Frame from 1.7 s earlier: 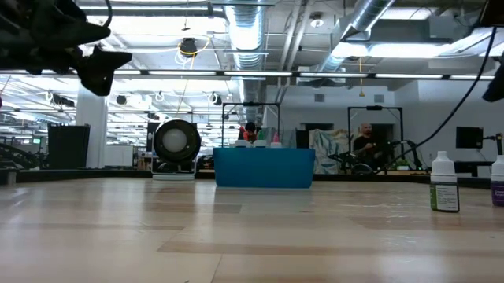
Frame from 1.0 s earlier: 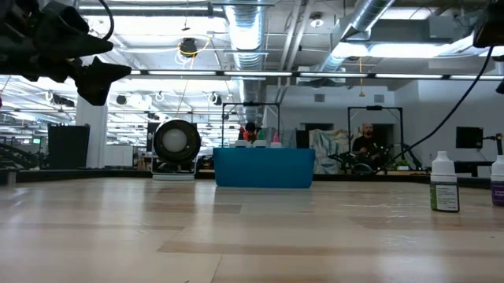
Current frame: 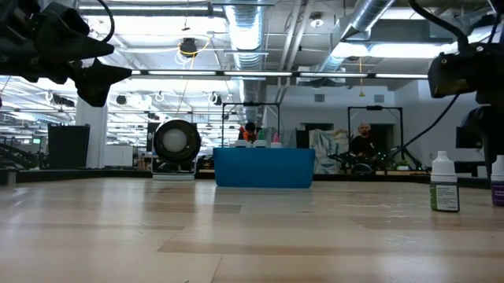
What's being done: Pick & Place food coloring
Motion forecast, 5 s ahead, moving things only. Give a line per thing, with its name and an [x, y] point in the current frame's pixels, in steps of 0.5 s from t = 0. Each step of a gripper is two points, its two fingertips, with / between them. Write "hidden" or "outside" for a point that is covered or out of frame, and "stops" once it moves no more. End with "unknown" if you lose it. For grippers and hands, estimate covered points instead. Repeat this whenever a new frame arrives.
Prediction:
purple food coloring bottle: [502, 181] [502, 181] [502, 181] [473, 162] [424, 130] [376, 97] [312, 84] [290, 128] hidden hidden hidden
robot's left gripper: [130, 73]/[113, 52] [130, 77]/[113, 57] [129, 80]/[113, 60] [128, 83]/[112, 63] [128, 83]/[112, 64] [128, 84]/[112, 64] [127, 82]/[109, 64] [128, 74]/[109, 54] [133, 78]/[118, 59] stops
robot's right gripper: outside/[496, 181] outside/[496, 199] [494, 195]/[483, 196] outside/[499, 199] [487, 178]/[482, 181] [372, 105]/[371, 109] [305, 89]/[308, 92] [284, 130]/[287, 131] [275, 152]/[278, 152] [273, 164]/[276, 163] [274, 170]/[277, 169]

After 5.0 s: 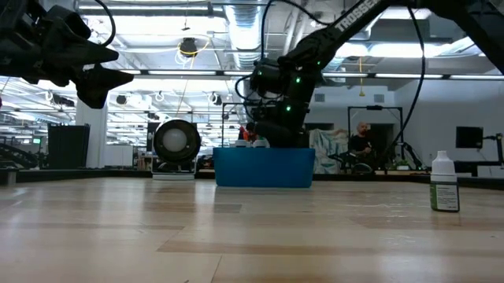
robot's left gripper: [132, 78]/[118, 59] [132, 79]/[118, 60] [132, 79]/[118, 60] [132, 79]/[118, 60] [132, 79]/[117, 59] [127, 74]/[108, 53] [123, 68]/[99, 45] [121, 64]/[96, 41] [118, 78]/[93, 55] [117, 84]/[92, 63] [117, 84]/[92, 63]
robot's right gripper: [274, 170]/[277, 169] [275, 175]/[278, 174] [275, 175]/[278, 174] [275, 174]/[279, 172] [263, 134]/[265, 133] [267, 116]/[270, 117] [304, 101]/[307, 105] [404, 86]/[395, 95] [487, 84]/[460, 92] [465, 108]/[442, 113] [455, 125]/[433, 134]

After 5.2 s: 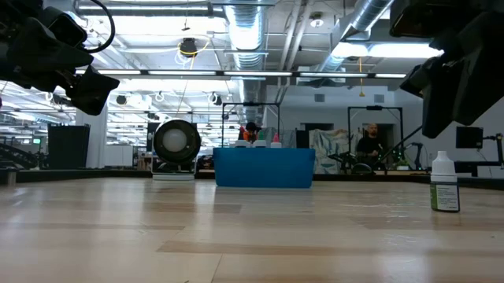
green food coloring bottle: [444, 182] [444, 182] [444, 182] [444, 182] [442, 181] [441, 179] [387, 141] [311, 106] [276, 89] [277, 92] hidden
robot's left gripper: [117, 84]/[92, 63] [117, 84]/[92, 63] [116, 86]/[92, 66] [116, 87]/[91, 66] [116, 87]/[91, 66] [116, 87]/[91, 66] [116, 87]/[91, 66] [118, 88]/[94, 68] [118, 88]/[95, 68] [123, 90]/[103, 71] [123, 90]/[103, 71]
robot's right gripper: [455, 124]/[428, 135] [456, 129]/[424, 141] [460, 188]/[427, 189] [447, 186]/[424, 187] [431, 182]/[423, 183] [432, 182]/[424, 183] [386, 142]/[380, 144] [293, 101]/[292, 102] [272, 90]/[273, 91] [270, 116]/[272, 116] [277, 157]/[278, 156]

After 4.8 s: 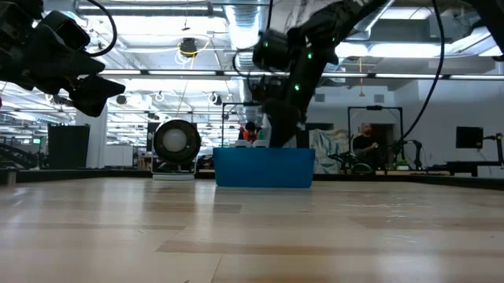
robot's left gripper: [123, 90]/[103, 71] [123, 90]/[103, 72] [123, 91]/[103, 72] [123, 91]/[103, 72] [123, 91]/[104, 72] [123, 91]/[103, 72] [122, 70]/[103, 43] [125, 26]/outside [139, 6]/outside [61, 12]/outside outside
robot's right gripper: [271, 153]/[273, 153] [279, 164]/[281, 163] [276, 165]/[278, 164] [275, 165]/[277, 164] [273, 154]/[276, 153] [270, 97]/[272, 98] [299, 97]/[301, 100] [345, 88]/[345, 92] [389, 76]/[387, 83] [414, 58]/[409, 67] [414, 76]/[409, 85]

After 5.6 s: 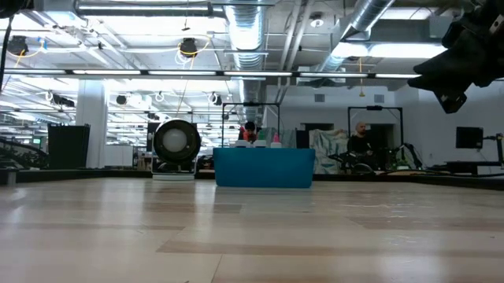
dark food coloring bottle with white label: hidden hidden hidden hidden hidden hidden [80, 110] [202, 69] [233, 109] [252, 133] hidden
robot's left gripper: outside outside outside outside outside outside [82, 98]/[85, 95] [207, 57]/[209, 54] [249, 96]/[251, 95] [250, 140]/[253, 140] [258, 157]/[261, 157]

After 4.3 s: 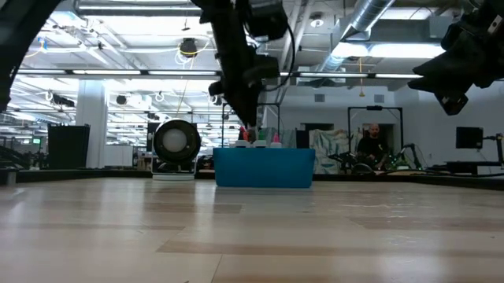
robot's left gripper: [249, 125]/[252, 125] [255, 157]/[257, 158] [259, 157]/[261, 157] [257, 160]/[260, 160] [258, 161]/[261, 161] [257, 160]/[263, 161] [256, 144]/[263, 144] [249, 93]/[256, 93] [253, 85]/[259, 82] [188, 79]/[191, 71] [154, 59]/[154, 48]
robot's right gripper: [413, 77]/[409, 87] [413, 77]/[409, 87] [413, 78]/[409, 87] [413, 77]/[409, 87] [413, 77]/[409, 87] [413, 77]/[409, 87] [413, 77]/[409, 87] [414, 81]/[410, 90] [419, 96]/[415, 104] [418, 95]/[415, 104] [411, 67]/[406, 76]

